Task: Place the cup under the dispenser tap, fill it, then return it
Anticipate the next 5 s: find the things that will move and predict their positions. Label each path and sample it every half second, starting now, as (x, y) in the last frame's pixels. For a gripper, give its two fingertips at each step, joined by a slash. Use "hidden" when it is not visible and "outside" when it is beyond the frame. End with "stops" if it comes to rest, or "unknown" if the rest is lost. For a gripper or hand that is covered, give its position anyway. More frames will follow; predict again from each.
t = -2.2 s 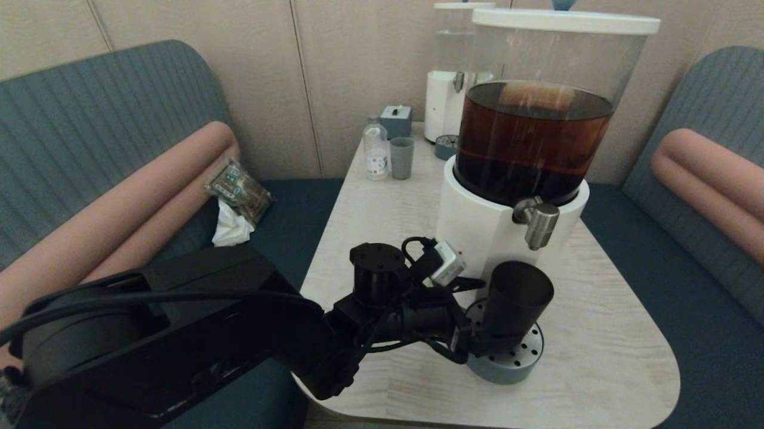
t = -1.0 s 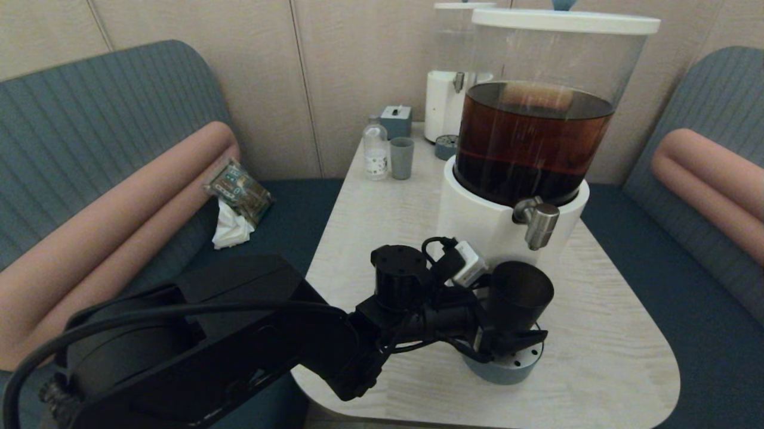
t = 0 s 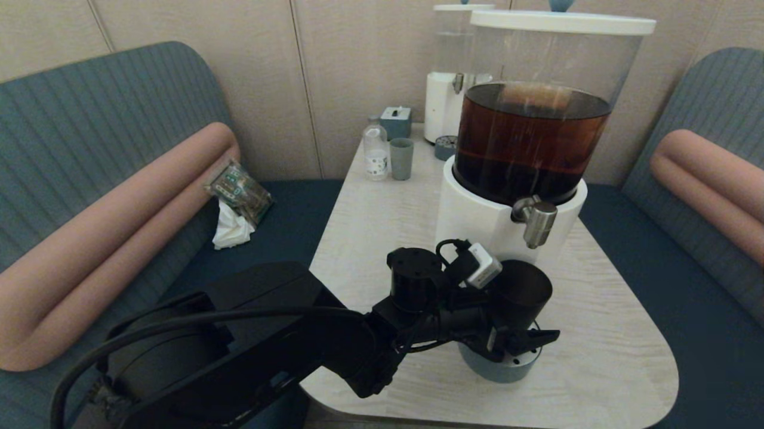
black cup: (513, 305) (513, 305) (512, 303) (504, 304) (482, 316) (433, 305) (389, 264) (373, 226) (360, 213) (351, 216) (344, 222)
robot's left gripper: (501, 268)/(542, 314) (501, 268)/(541, 312) (505, 272)/(531, 300) (501, 281)/(526, 309) (480, 294)/(506, 323) (432, 281)/(460, 304) (385, 240)/(413, 254) (377, 203)/(403, 213) (360, 197)/(384, 204) (338, 200)/(360, 206) (340, 209)/(361, 214)

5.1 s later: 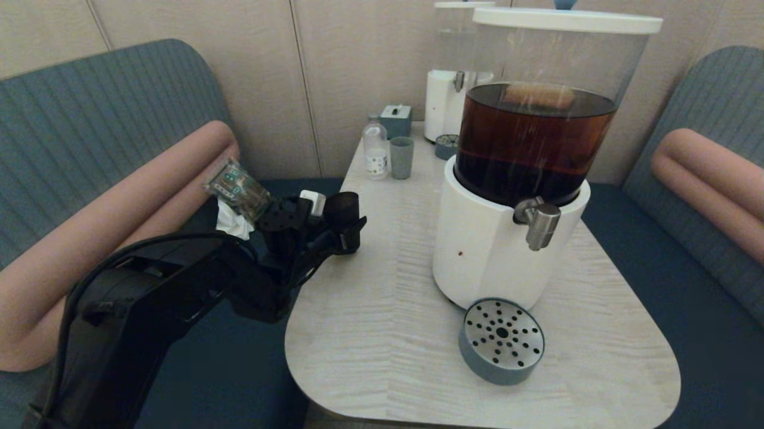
robot's left gripper: (341, 210)/(362, 215) (344, 215)/(365, 221) (344, 216)/(374, 224) (337, 225)/(372, 235) (320, 234)/(359, 248) (305, 227)/(330, 237) (243, 182)/(244, 182) (86, 161)/(87, 161) outside outside outside

